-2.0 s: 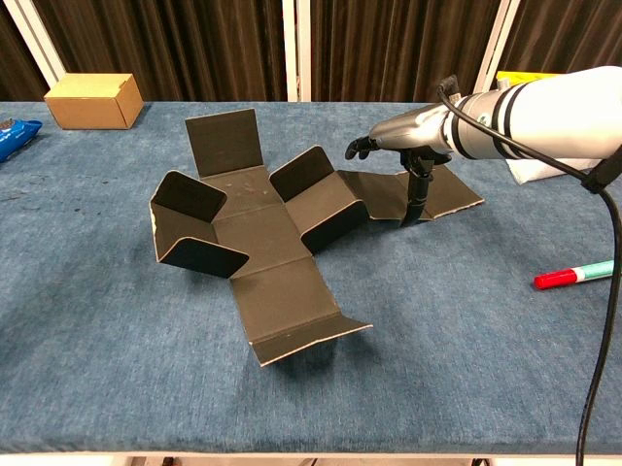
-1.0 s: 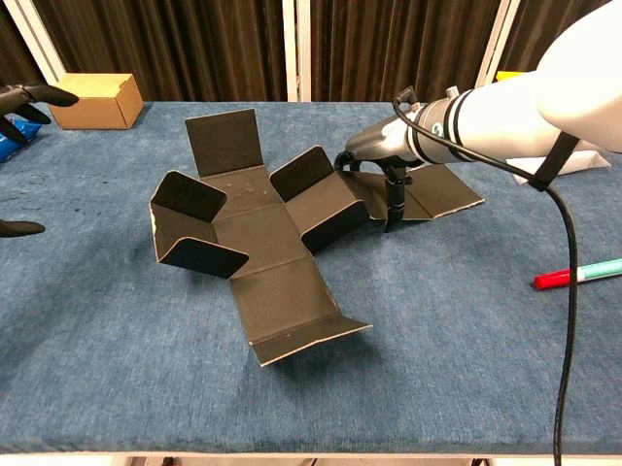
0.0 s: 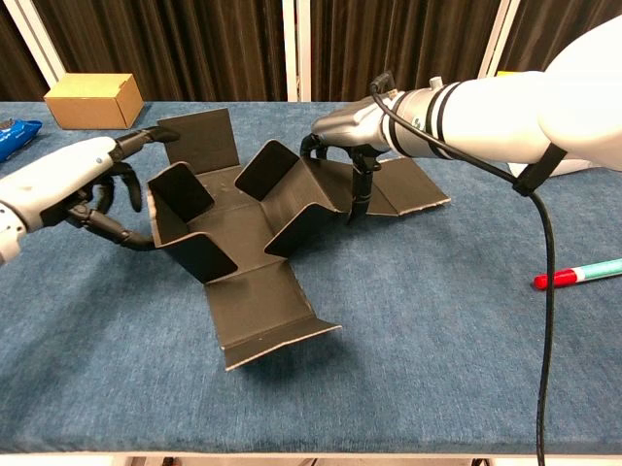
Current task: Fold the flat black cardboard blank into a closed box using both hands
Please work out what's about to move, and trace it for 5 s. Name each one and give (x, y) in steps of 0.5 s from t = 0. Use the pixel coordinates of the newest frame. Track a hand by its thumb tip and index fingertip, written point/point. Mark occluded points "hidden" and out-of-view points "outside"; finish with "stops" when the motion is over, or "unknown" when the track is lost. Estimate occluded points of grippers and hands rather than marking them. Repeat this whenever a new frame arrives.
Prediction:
black cardboard box: (265, 222) (266, 222) (260, 221) (258, 224) (248, 225) (247, 214) (231, 200) (179, 136) (83, 53) (110, 83) (144, 120)
left robot hand: (155, 244)/(180, 136) (186, 246)/(208, 149) (198, 250)/(218, 158) (202, 259)/(210, 172) (205, 260)/(209, 182) (209, 259)/(204, 185) (193, 232)/(186, 169) (129, 139)/(131, 121) (49, 19)/(68, 44) (68, 47)/(102, 121) (113, 122)/(121, 131)
right robot hand: (351, 222)/(305, 159) (347, 213)/(282, 154) (335, 201)/(252, 148) (317, 196)/(223, 149) (303, 195)/(204, 157) (296, 187)/(173, 138) (309, 170)/(211, 98) (393, 71)/(413, 0) (394, 66)/(428, 0) outside (237, 73)/(195, 34)

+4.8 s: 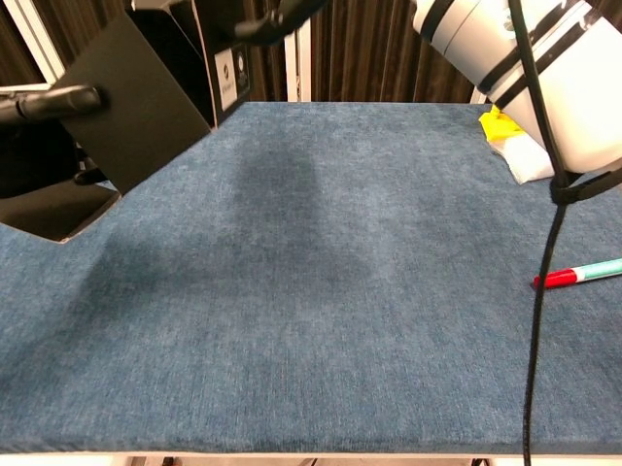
black cardboard box: (131, 102) (162, 146) (187, 186) (195, 209) (193, 216) (191, 219) (192, 223) stops
left robot hand: (100, 97)/(112, 131) (132, 159)/(136, 131) (165, 218)/(165, 154) (178, 249)/(181, 177) (179, 250)/(181, 184) (177, 241)/(180, 188) (172, 237)/(179, 190) (169, 240)/(176, 185) (175, 237)/(179, 188) (178, 234)/(180, 190) (182, 226)/(184, 189)
right robot hand: (234, 32)/(194, 0) (241, 135)/(196, 85) (259, 212)/(211, 165) (266, 242)/(217, 202) (258, 247)/(205, 207) (256, 250)/(198, 211) (262, 254)/(202, 215) (266, 261)/(204, 221) (276, 257)/(213, 218) (283, 273)/(220, 236) (270, 262)/(222, 244)

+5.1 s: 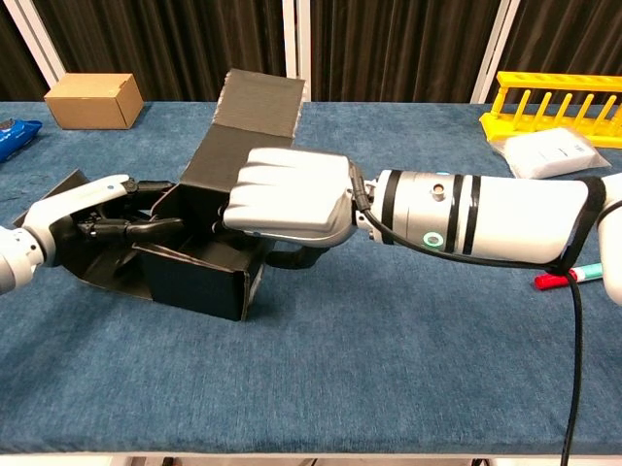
black cardboard box: (195, 225) (185, 227) (192, 218) (194, 227) (196, 228) (191, 230) (181, 230) (183, 172) (214, 61) (241, 123) (234, 154)
left robot hand: (183, 224)/(185, 189) (184, 228)/(177, 192) (187, 229)/(182, 190) (165, 211)/(171, 176) (107, 153)/(139, 131) (76, 140)/(117, 121) (52, 131)/(95, 112) (38, 142)/(65, 115) (95, 241)/(94, 197) (131, 127)/(137, 82) (161, 153)/(179, 92)
right robot hand: (266, 258)/(222, 245) (262, 241)/(224, 233) (298, 248)/(228, 205) (327, 237)/(230, 141) (333, 282)/(300, 180) (292, 277)/(275, 183) (248, 275)/(250, 183) (225, 208)/(255, 144) (254, 95)/(303, 61) (266, 164)/(306, 116) (256, 201)/(287, 136)

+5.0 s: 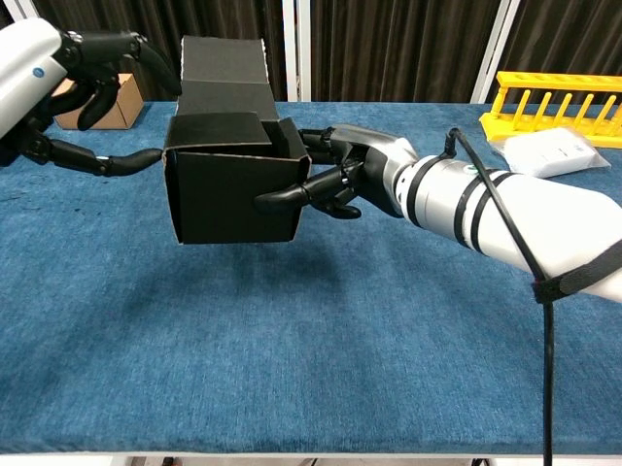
black cardboard box: (234, 154) (239, 179) (244, 200) (250, 206) (252, 205) (247, 209) (237, 202) (240, 178) (259, 163) (256, 184) (259, 186)
left robot hand: (161, 153)/(179, 92) (178, 189)/(192, 150) (192, 223)/(207, 194) (201, 243)/(220, 218) (204, 244)/(221, 239) (192, 236)/(217, 241) (173, 216)/(211, 223) (170, 252)/(206, 179) (138, 207)/(168, 120) (138, 209)/(158, 114) (158, 224)/(172, 148)
right robot hand: (256, 201)/(287, 136) (260, 225)/(284, 157) (267, 249)/(282, 173) (278, 265)/(284, 180) (282, 269)/(287, 182) (277, 273)/(281, 184) (266, 266)/(275, 181) (268, 236)/(281, 157) (280, 218)/(294, 146) (290, 252)/(296, 161) (360, 217)/(347, 127)

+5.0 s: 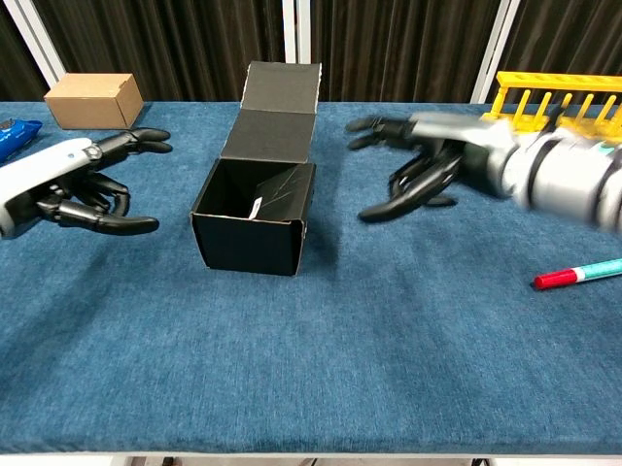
black cardboard box: (259, 186) (260, 186) (264, 183) (270, 179) (252, 162) (255, 165) (254, 197) (232, 218) (216, 221) (211, 222) (205, 234)
left robot hand: (158, 224)/(172, 148) (206, 243)/(222, 152) (227, 244)/(227, 162) (243, 233)/(232, 164) (216, 229)/(212, 142) (217, 243)/(217, 146) (217, 250)/(222, 156) (192, 252)/(203, 162) (174, 245)/(189, 163) (162, 234)/(187, 161) (135, 259)/(190, 166)
right robot hand: (360, 217)/(347, 127) (401, 120)/(381, 30) (406, 141)/(387, 51) (411, 163)/(395, 76) (383, 179)/(380, 113) (320, 119)/(310, 73) (262, 143)/(251, 90) (241, 183)/(231, 117) (228, 187)/(217, 116) (219, 190)/(208, 116) (216, 196)/(205, 123)

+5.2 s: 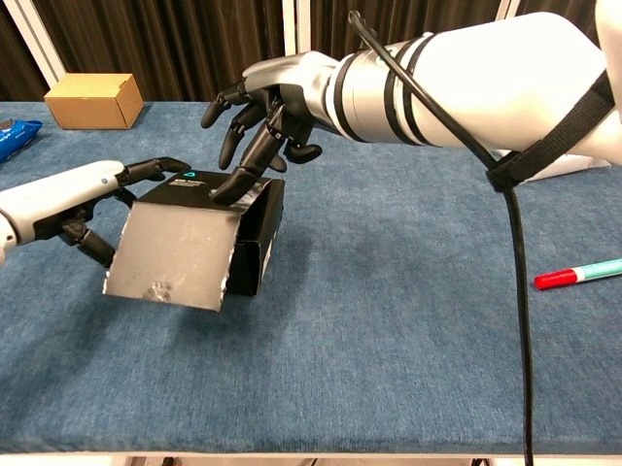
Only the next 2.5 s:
black cardboard box: (202, 239) (201, 237) (213, 235) (224, 221) (232, 213) (236, 212)
left robot hand: (124, 269)/(191, 168) (84, 272)/(123, 162) (71, 264)/(109, 154) (75, 264)/(112, 154) (58, 253)/(96, 139) outside
right robot hand: (215, 198)/(204, 125) (196, 216)/(182, 131) (215, 243)/(182, 154) (242, 232)/(211, 161) (262, 202)/(236, 153) (411, 113)/(425, 58)

